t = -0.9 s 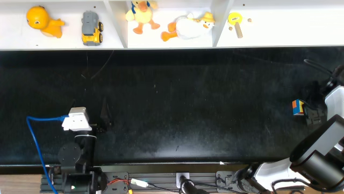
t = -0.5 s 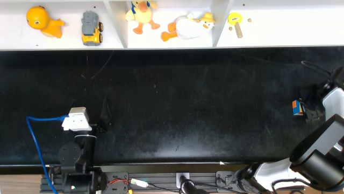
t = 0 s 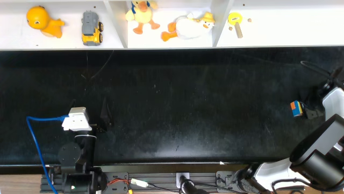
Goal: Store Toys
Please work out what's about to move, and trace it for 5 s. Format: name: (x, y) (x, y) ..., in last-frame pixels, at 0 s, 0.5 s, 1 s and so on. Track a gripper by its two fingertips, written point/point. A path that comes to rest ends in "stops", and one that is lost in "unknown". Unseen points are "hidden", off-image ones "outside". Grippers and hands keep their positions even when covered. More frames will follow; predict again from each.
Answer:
multicolored puzzle cube: (299, 108) (298, 109) (312, 81) hidden hidden hidden (305, 27) stops
robot's right gripper: (302, 99)/(306, 110) (301, 101)/(306, 111) (312, 66)/(321, 75) (296, 53)/(308, 57) (306, 28)/(319, 29) (302, 22)/(315, 22) (297, 26)/(309, 24) (295, 24)/(306, 21) (296, 20)/(310, 18) (290, 21)/(314, 21) (301, 20)/(327, 27)

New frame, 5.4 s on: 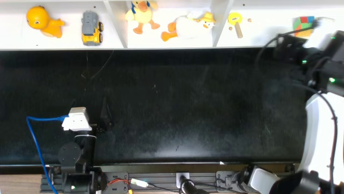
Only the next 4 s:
robot's right gripper: (275, 36)/(302, 40) (226, 48)/(254, 41) (225, 53)/(252, 49) (230, 58)/(258, 53) (235, 89)/(264, 87) (240, 95)/(266, 96) stops

